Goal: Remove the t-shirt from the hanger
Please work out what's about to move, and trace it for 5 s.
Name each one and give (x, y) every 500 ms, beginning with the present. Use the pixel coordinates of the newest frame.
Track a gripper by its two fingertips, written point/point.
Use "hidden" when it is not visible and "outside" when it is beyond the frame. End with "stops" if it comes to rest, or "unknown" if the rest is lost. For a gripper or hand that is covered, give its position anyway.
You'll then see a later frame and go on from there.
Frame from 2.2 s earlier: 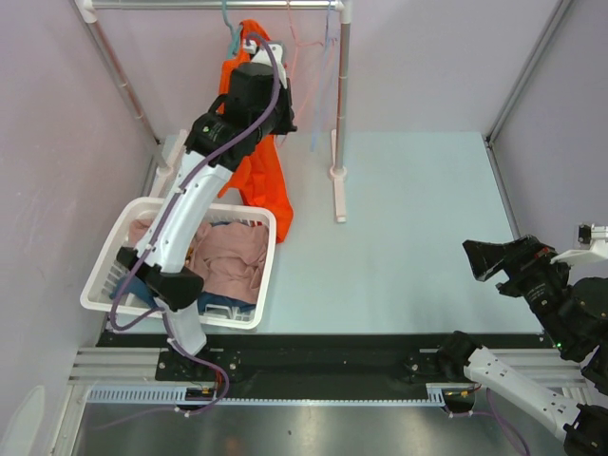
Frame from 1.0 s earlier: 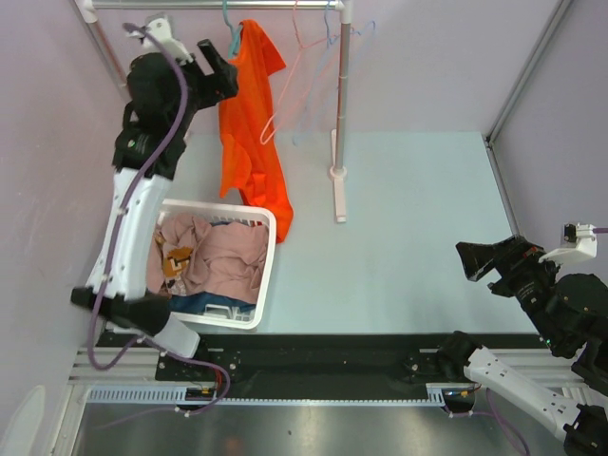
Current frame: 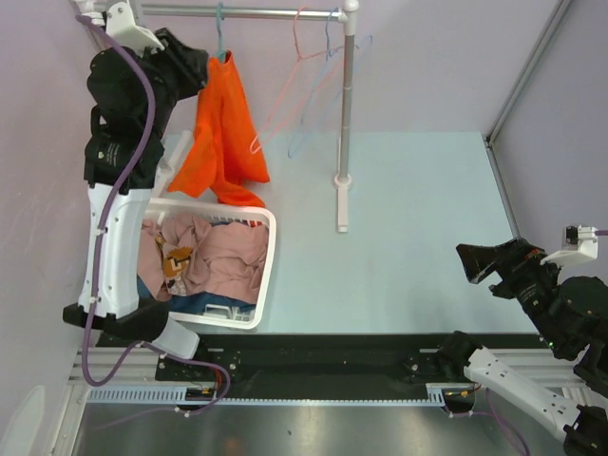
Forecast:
orange t-shirt: (220, 141) (250, 138) (249, 128) (238, 116) (232, 143) (269, 200) (283, 233) (307, 248) (317, 258) (327, 267) (328, 262)
teal plastic hanger: (219, 68) (230, 53) (237, 47) (226, 42) (218, 71) (277, 163) (316, 232) (353, 243) (367, 250) (375, 262) (390, 256)
pink wire hanger: (295, 85) (302, 80) (306, 85) (312, 87) (312, 85) (312, 82) (311, 82) (312, 84) stops
robot's left gripper: (194, 57)/(204, 53) (225, 86)/(256, 77) (248, 77)/(252, 75) (239, 65)/(239, 65) (230, 108)/(230, 108) (286, 187)/(286, 187) (311, 268)/(311, 268) (342, 278)/(342, 278) (357, 284)/(357, 284) (348, 269)/(359, 276) (322, 292)/(327, 295)
robot's right gripper: (460, 244)/(490, 254) (458, 243)/(487, 252) (456, 242)/(486, 251) (456, 242)/(486, 251) (447, 244)/(477, 252) (430, 244)/(461, 251) (392, 250)/(421, 250) (353, 248)/(376, 237) (354, 241)/(376, 226) (380, 230)/(382, 230) (410, 224)/(413, 224)

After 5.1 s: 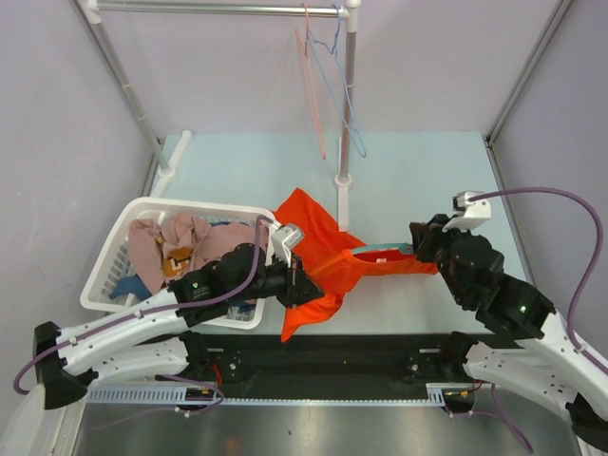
orange t-shirt: (328, 261) (344, 268) (335, 271) (340, 276) (332, 271) (271, 226) (224, 241) (219, 255) (215, 265) (213, 266) (209, 266)
teal plastic hanger: (391, 255) (416, 261) (399, 271) (489, 295) (484, 302) (481, 303) (473, 300) (457, 294) (428, 290) (386, 296) (391, 301)
robot's left gripper: (323, 292)/(323, 292) (309, 281)/(309, 281) (341, 283)/(344, 284) (341, 285)/(369, 299) (349, 295)/(349, 295) (249, 199)/(249, 199) (167, 247)/(167, 247) (153, 261)/(178, 235) (210, 208)/(234, 206) (325, 261)/(339, 283) (371, 293)/(387, 318)
robot's right gripper: (415, 224)/(418, 224) (455, 229)/(457, 231) (403, 217)/(404, 218) (502, 235)/(503, 236) (502, 244)/(504, 245) (496, 244)/(498, 245) (492, 244)/(494, 245) (467, 244)/(469, 245) (435, 240)/(437, 240) (393, 255)/(396, 254) (399, 253)/(401, 252)

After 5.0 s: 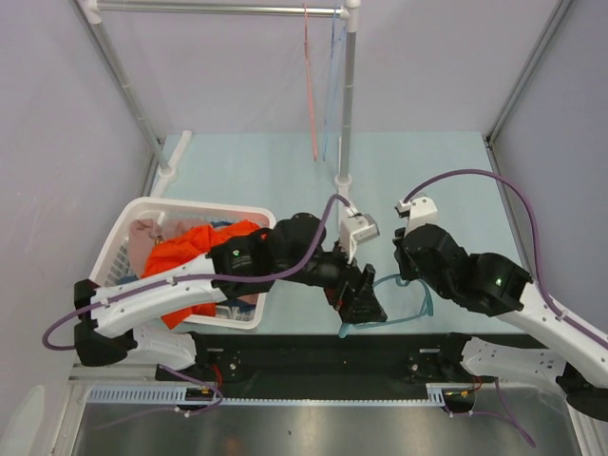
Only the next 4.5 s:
teal plastic hanger: (391, 302) (350, 268) (259, 234) (238, 122) (253, 74) (285, 68) stops
robot's left gripper: (369, 290)/(385, 316) (340, 288)/(341, 289) (258, 257)/(260, 257) (239, 143)/(242, 143) (250, 89)/(252, 88) (282, 92)/(284, 91) (278, 102)/(285, 99) (230, 113)/(267, 109) (337, 233)/(366, 258) (283, 284)/(301, 302)
robot's right gripper: (398, 253)/(401, 252) (419, 246)/(455, 245) (509, 244)/(530, 257) (491, 245)/(514, 257) (484, 245)/(508, 257) (479, 243)/(504, 255) (479, 243)/(504, 255) (464, 240)/(492, 251) (381, 253)/(417, 255) (367, 278)/(388, 281)

